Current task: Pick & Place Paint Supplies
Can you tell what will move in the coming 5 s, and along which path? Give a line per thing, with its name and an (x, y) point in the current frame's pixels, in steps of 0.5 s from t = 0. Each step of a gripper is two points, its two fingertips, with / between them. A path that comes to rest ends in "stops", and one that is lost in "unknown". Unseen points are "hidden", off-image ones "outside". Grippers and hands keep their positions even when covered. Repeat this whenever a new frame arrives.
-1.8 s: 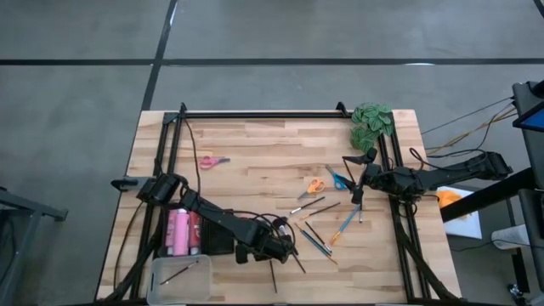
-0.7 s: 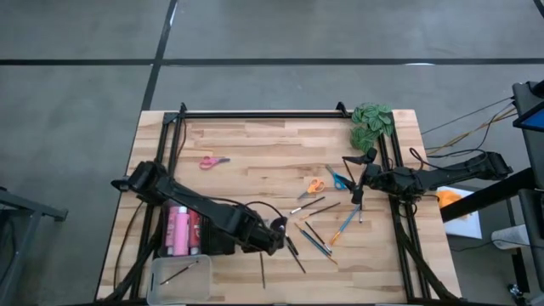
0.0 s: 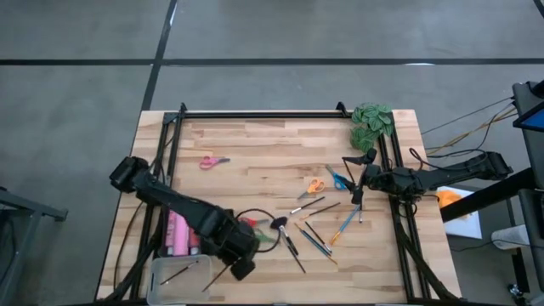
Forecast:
thin dark paintbrush: (218, 276) hidden hidden hidden hidden hidden hidden (185, 263) stops
robot's left gripper: (231, 262)/(232, 262) (199, 281)/(199, 281) (192, 271)/(192, 272) (192, 269)/(192, 270) (192, 267)/(193, 273) (193, 268)/(194, 275) (207, 258)/(211, 263) (234, 235)/(239, 236) (261, 232)/(266, 230) (273, 233)/(277, 230) (286, 237)/(291, 235)

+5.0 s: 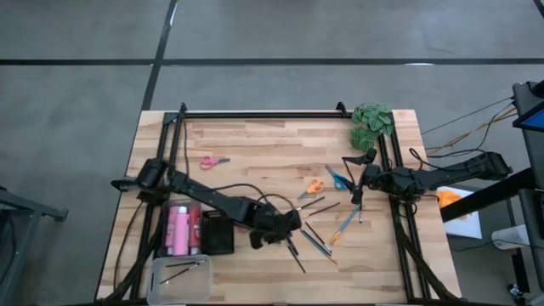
black paintbrush with white tip: (294, 256) (294, 256) (294, 256) (295, 255) (287, 259) (283, 260) (279, 260) stops

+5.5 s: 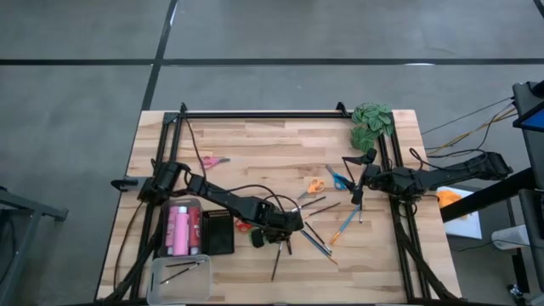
black fan brush: (285, 232) (285, 232) (285, 232) (284, 230) (280, 229) (275, 227) (257, 237) (231, 253) (204, 268) (184, 274) (186, 275)
robot's left gripper: (285, 239)/(289, 237) (287, 238)/(288, 237) (287, 237)/(288, 237) (285, 236)/(287, 235) (287, 234)/(288, 234) (278, 231)/(280, 231) (262, 236)/(264, 236) (231, 256)/(233, 257) (192, 276)/(194, 277) (176, 278)/(177, 280) (177, 279)/(178, 281)

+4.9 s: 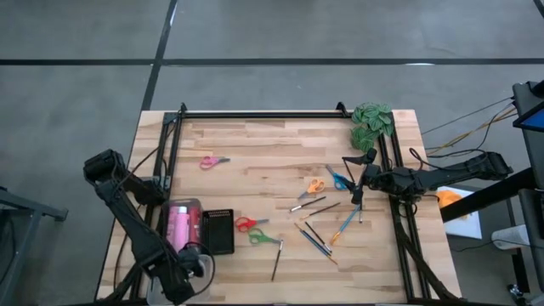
robot's left gripper: (177, 280)/(178, 282) (178, 279)/(179, 283) (177, 278)/(180, 285) (182, 278)/(186, 284) (204, 264)/(210, 268) (228, 265)/(235, 266) (247, 254)/(255, 257) (268, 244)/(275, 247) (271, 247)/(278, 249) (278, 251)/(285, 254) (277, 248)/(284, 252)

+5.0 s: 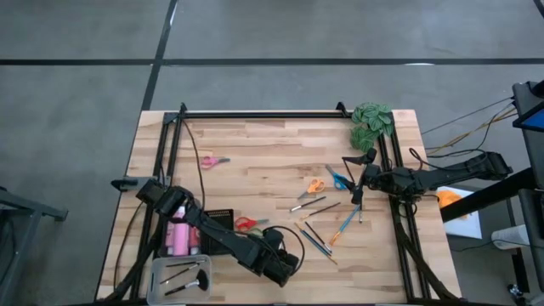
black paintbrush with white tip: (277, 260) (277, 260) (277, 260) (270, 262) (258, 266) (246, 270) (215, 278) hidden hidden hidden hidden
robot's left gripper: (277, 248)/(284, 252) (276, 248)/(282, 251) (279, 250)/(280, 250) (279, 250)/(280, 250) (279, 249)/(280, 249) (258, 258)/(258, 258) (223, 274)/(223, 274) (192, 276)/(192, 277) stops

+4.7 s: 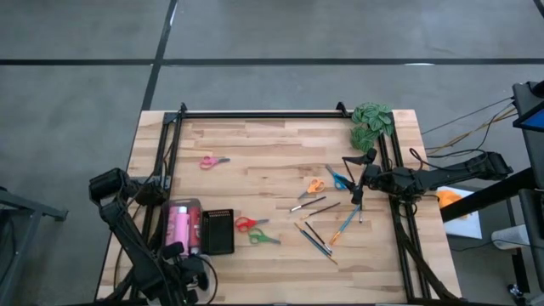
robot's left gripper: (191, 273)/(192, 273) (192, 273)/(192, 273) (192, 270)/(194, 277) (195, 271)/(197, 279) (220, 253)/(222, 261) (253, 224)/(255, 232) (287, 203)/(286, 211) (296, 212)/(293, 221) (288, 202)/(286, 211) (285, 204)/(283, 213) (284, 206)/(282, 214)

